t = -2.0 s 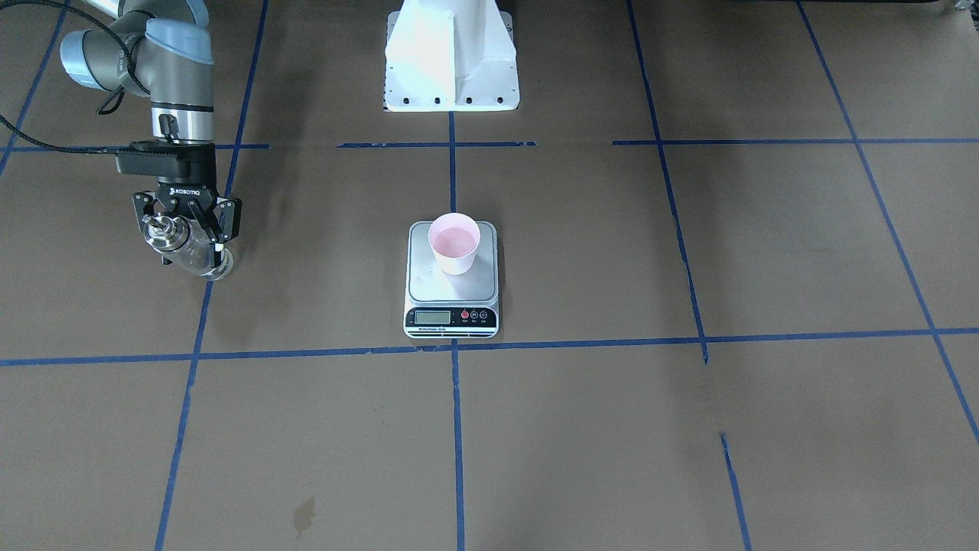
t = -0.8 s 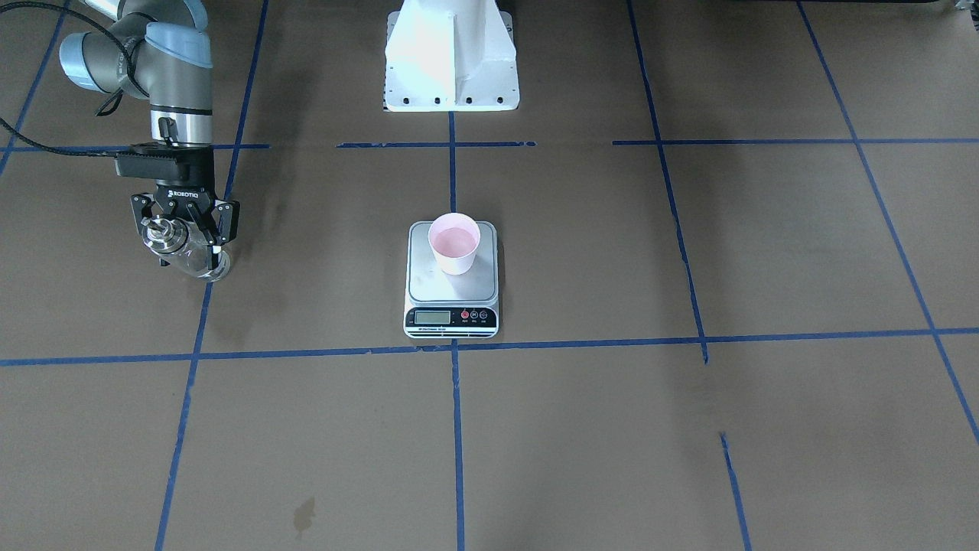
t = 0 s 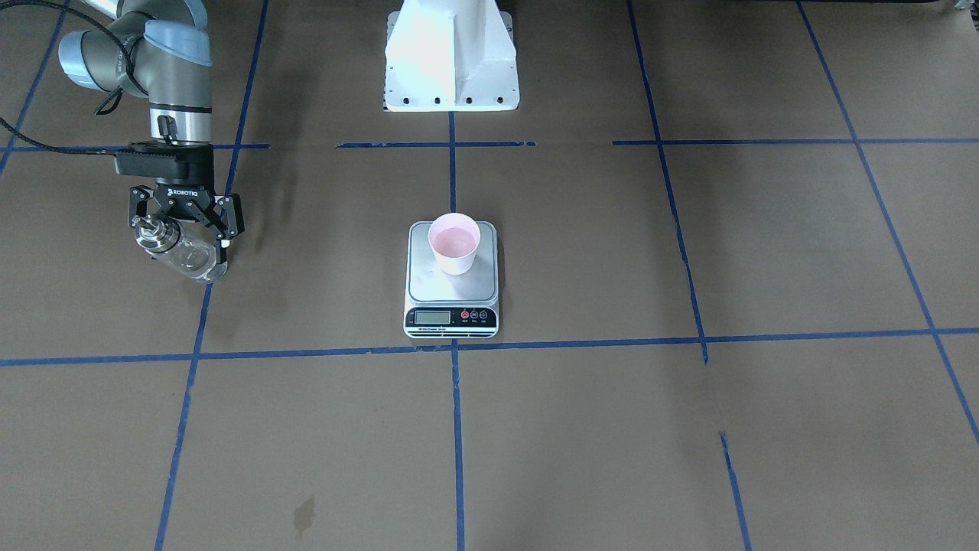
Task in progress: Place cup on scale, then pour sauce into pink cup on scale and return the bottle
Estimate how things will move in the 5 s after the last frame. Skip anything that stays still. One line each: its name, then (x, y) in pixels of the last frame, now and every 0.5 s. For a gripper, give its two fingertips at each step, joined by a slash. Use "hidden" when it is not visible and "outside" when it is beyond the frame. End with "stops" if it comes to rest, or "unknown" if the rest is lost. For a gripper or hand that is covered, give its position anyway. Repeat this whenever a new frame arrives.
robot's right gripper: (218, 262)/(159, 257) (206, 253)/(147, 248) (216, 239)/(158, 235) (210, 199)/(152, 197) (183, 134)/(122, 135) (71, 111)/(2, 118) outside outside outside outside outside

